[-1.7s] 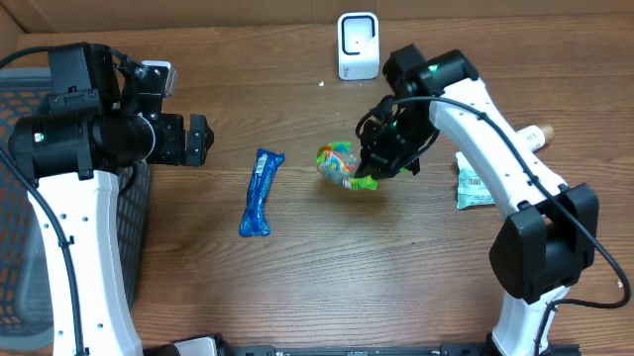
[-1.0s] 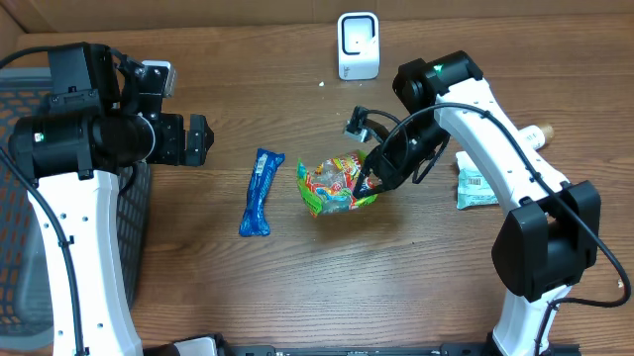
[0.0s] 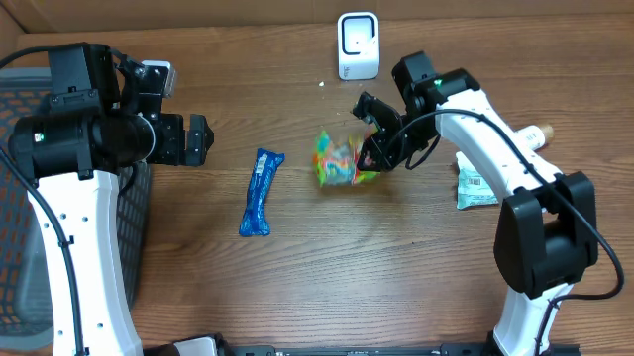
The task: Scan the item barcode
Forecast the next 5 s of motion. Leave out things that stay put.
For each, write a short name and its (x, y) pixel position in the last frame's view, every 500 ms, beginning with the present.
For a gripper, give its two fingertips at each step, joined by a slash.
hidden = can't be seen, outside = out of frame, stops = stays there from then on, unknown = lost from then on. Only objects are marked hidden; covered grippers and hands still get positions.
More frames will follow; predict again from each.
green candy bag: (345, 161) (355, 171) (358, 173) (359, 173) (302, 143) (320, 146) (342, 147) (366, 147) (366, 147) (367, 149) (370, 153)
robot's right gripper: (360, 168)/(368, 163) (335, 144)/(367, 129) (319, 180)/(350, 169) (341, 177)/(342, 176) (295, 138)/(296, 138) (322, 142)/(322, 142) (389, 140)/(407, 143) (400, 105)/(400, 105) (380, 124)/(380, 124) (372, 131)/(372, 131) (354, 126)/(377, 127)

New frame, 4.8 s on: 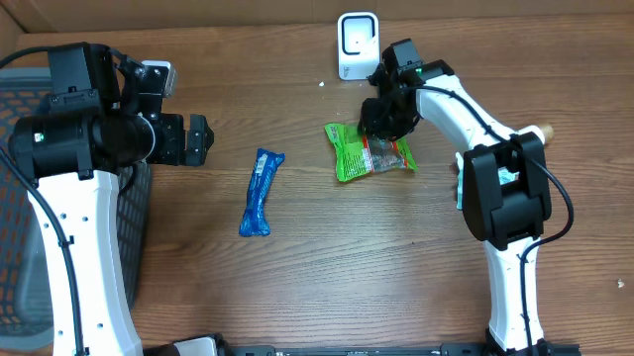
green candy bag: (369, 151) (371, 155) (372, 158) (371, 162) (379, 136) (379, 132) (379, 132) (379, 130) (384, 124) (413, 103) (422, 31)
robot's right gripper: (359, 132)/(376, 132) (363, 98)/(391, 102) (322, 146)/(350, 143) (331, 175)/(358, 171) (375, 157)/(405, 149) (395, 106)/(434, 108) (378, 116)/(407, 110) (375, 130)/(396, 127) (385, 132)/(386, 132) (433, 80)/(433, 80) (425, 5)/(425, 5)

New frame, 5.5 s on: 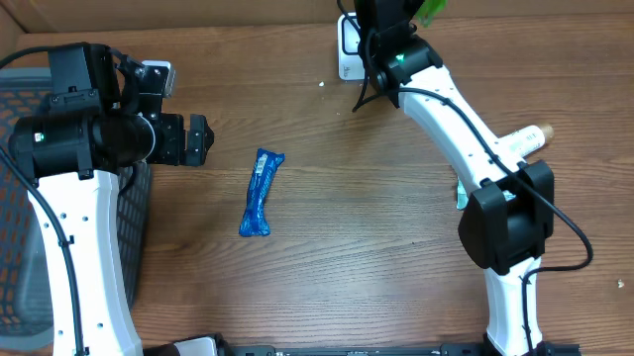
green candy bag: (413, 6) (395, 16) (383, 20) (382, 28) (384, 31) (387, 34) (387, 37) (415, 57) (442, 78) (473, 104) (520, 154)
robot's right gripper: outside (387, 4)/(387, 4) (377, 15)/(377, 15) (382, 26)/(382, 26) (390, 29)/(390, 29) (393, 31)/(393, 31) (387, 37)/(387, 36) (331, 53)/(331, 53) (329, 95)/(329, 95) (501, 94)/(501, 94) (538, 152)/(541, 154)

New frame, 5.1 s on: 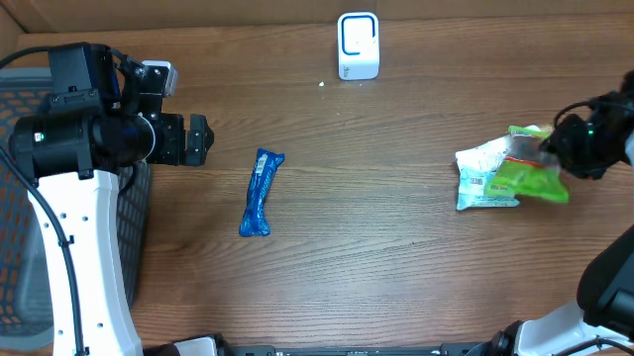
green candy bag: (530, 164) (543, 175) (550, 183) stops
blue snack bar wrapper: (260, 193) (260, 193) (260, 193) (260, 193) (260, 193) (260, 192) (264, 190) (267, 186) stops
robot's right gripper: (538, 147)/(555, 160) (528, 84)/(562, 114) (371, 89)/(398, 96) (286, 148)/(311, 150) (274, 170)/(294, 173) (265, 177)/(281, 180) (282, 174)/(286, 175) (296, 154)/(311, 154) (258, 197)/(275, 196) (280, 193)/(294, 193) (281, 181)/(293, 179)

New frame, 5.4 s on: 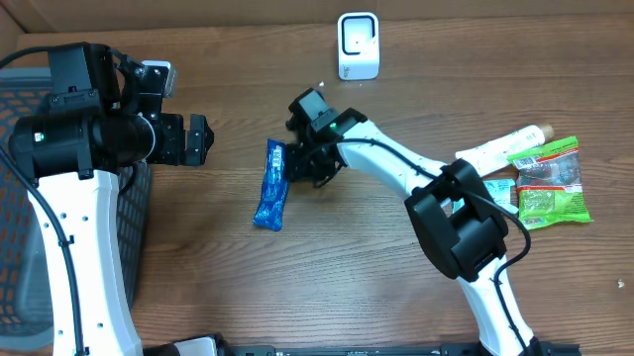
blue snack bar wrapper: (273, 185) (273, 185) (301, 179) (342, 159) (342, 159) (342, 159) (341, 159) (341, 160) (341, 160) (345, 164) (371, 161)
robot's right gripper: (285, 179)/(294, 178) (281, 186)/(286, 186) (310, 180)/(310, 180) (333, 156)/(350, 147) (371, 100)/(394, 103) (346, 127)/(360, 131) (342, 127)/(353, 132) (334, 133)/(343, 137) (337, 137)/(339, 138) (341, 140)/(343, 140) (367, 137)/(369, 136)

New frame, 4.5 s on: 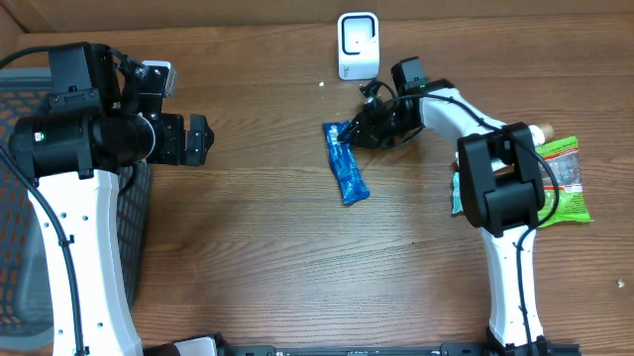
blue snack bar wrapper: (345, 164) (371, 161) (367, 160) (367, 160) (367, 161) (367, 161) (369, 162) (375, 158) (397, 120) (400, 53) (404, 20)
robot's right gripper: (341, 140)/(343, 140) (367, 137)/(369, 136) (336, 149)/(362, 139) (354, 127)/(383, 120) (349, 130)/(369, 127) (349, 133)/(365, 129) (356, 133)/(364, 130) (360, 136)/(360, 136) (382, 86)/(383, 86) (384, 13)/(385, 13) outside

